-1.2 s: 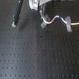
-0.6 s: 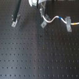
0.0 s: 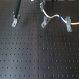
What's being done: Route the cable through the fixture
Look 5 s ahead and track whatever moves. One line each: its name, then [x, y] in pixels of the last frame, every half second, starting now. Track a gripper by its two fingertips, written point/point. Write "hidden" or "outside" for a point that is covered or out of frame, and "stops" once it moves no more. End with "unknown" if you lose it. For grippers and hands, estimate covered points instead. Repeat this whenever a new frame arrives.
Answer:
white cable with colored tape bands: [59, 17] [60, 16] [60, 16] [59, 16] [60, 17] [61, 17] [61, 17] [61, 17] [60, 17] [60, 18] [59, 19]
robot gripper: [42, 11]/[44, 11] [43, 9]/[45, 8] [43, 9]/[45, 8] [44, 9]/[45, 8] [45, 11]/[46, 10] [46, 13]/[48, 13] [46, 14]/[47, 14] [46, 15]/[47, 14] [45, 14]/[47, 14] [45, 14]/[46, 14] [42, 13]/[44, 14]

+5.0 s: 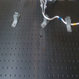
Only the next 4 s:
white cable with colored tape bands: [59, 19] [60, 18] [60, 18] [60, 18] [59, 19] [59, 20] [60, 20] [60, 21] [60, 21]
robot gripper: [42, 13]/[44, 14] [45, 13]/[46, 14] [46, 13]/[47, 13] [46, 13]/[47, 13] [43, 12]/[44, 13] [42, 12]/[43, 13] [43, 13]/[45, 14] [44, 14]/[46, 14] [45, 14]/[46, 14]

